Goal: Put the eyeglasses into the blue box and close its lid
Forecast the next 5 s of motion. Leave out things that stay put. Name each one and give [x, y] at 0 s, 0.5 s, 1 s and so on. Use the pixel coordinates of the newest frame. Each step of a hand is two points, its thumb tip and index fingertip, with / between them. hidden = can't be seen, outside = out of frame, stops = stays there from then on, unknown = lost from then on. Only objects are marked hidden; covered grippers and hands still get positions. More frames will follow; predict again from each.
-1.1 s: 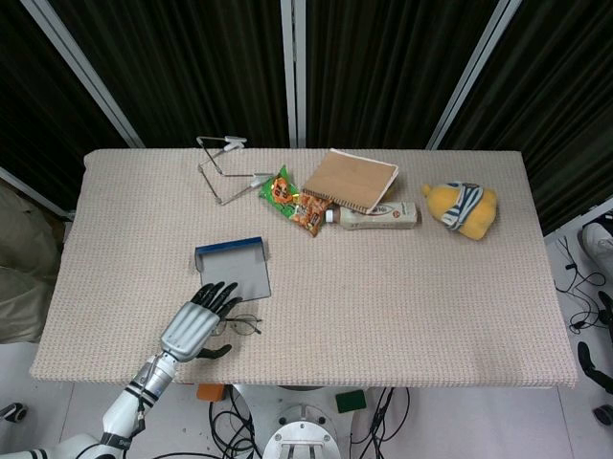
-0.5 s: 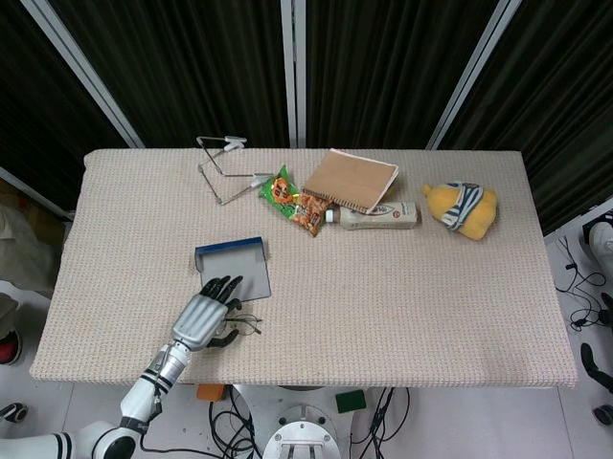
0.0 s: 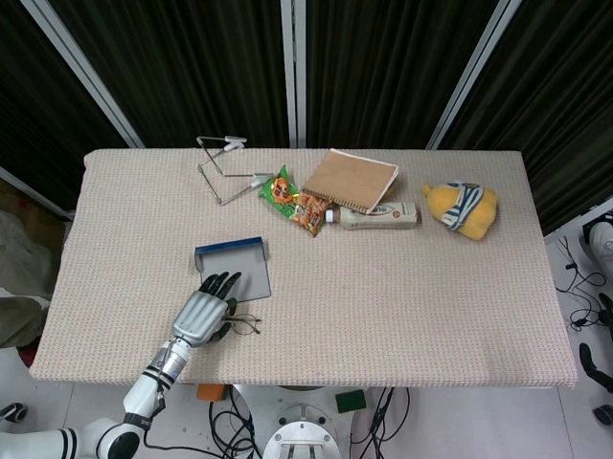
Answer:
thin-framed eyeglasses: [235, 323] [232, 321] [232, 304] [230, 277] [232, 263] [233, 257] [234, 261] [235, 261] [234, 258] [234, 252] [234, 252]
left robot hand: [230, 324]/[233, 313] [228, 320]/[230, 311] [229, 301]/[230, 292] [228, 273]/[229, 263] [227, 262]/[227, 249] [228, 257]/[227, 244] [227, 261]/[226, 242] [232, 267]/[235, 234] [228, 274]/[232, 251] [227, 282]/[227, 253] [231, 298]/[228, 264]

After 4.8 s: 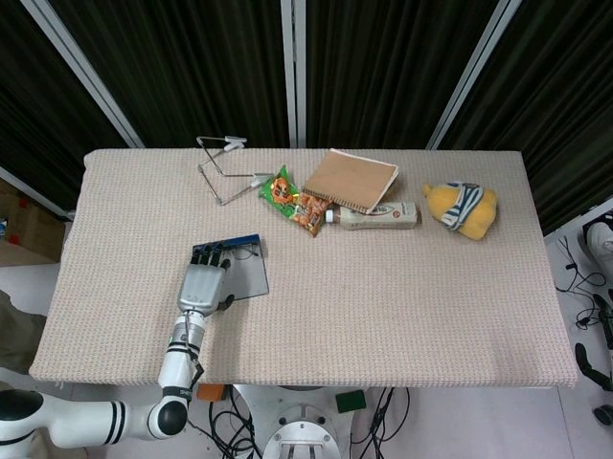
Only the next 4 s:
blue glasses box: [231, 269] [231, 269] [230, 267] [229, 256] [229, 251] [228, 262] [217, 282] [210, 302] [208, 314]
left robot hand: [232, 296]/[228, 261] [230, 301]/[228, 269] [229, 300]/[227, 269] [223, 287]/[226, 260] [221, 274]/[225, 254] [219, 275]/[222, 255] [205, 285]/[210, 262] [195, 295]/[202, 267] [193, 299]/[200, 267]

